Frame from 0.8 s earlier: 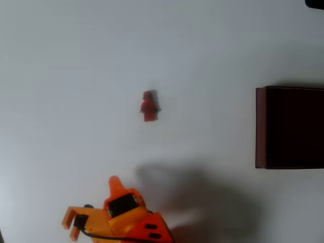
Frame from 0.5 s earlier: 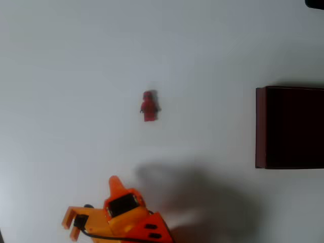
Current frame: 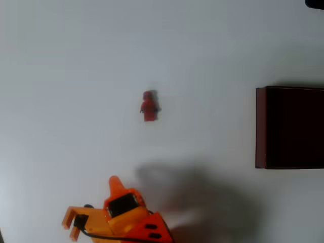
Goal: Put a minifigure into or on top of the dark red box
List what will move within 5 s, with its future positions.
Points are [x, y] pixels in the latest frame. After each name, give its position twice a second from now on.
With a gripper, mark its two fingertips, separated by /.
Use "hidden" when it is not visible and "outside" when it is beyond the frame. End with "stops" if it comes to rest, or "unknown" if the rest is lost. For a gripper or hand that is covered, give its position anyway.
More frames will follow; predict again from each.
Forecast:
gripper: [114, 179]/[114, 179] [114, 179]/[114, 179] [114, 179]/[113, 178] [124, 181]/[130, 175] [122, 173]/[142, 165] [136, 161]/[160, 159] [128, 148]/[150, 148] [141, 136]/[161, 137] [140, 130]/[160, 130] [139, 123]/[159, 123] [138, 118]/[158, 118]

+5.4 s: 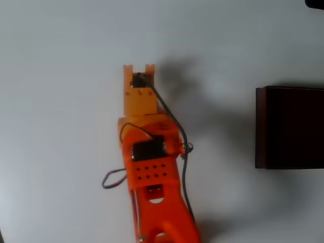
gripper: [140, 117]/[154, 116] [142, 115]/[148, 114] [153, 120]/[158, 119] [199, 135]/[205, 133] [283, 141]/[289, 139] [295, 141]/[300, 140] [287, 144]/[307, 137] [202, 150]/[217, 138] [136, 168]/[140, 161] [141, 179]/[141, 179] [128, 189]/[128, 189]

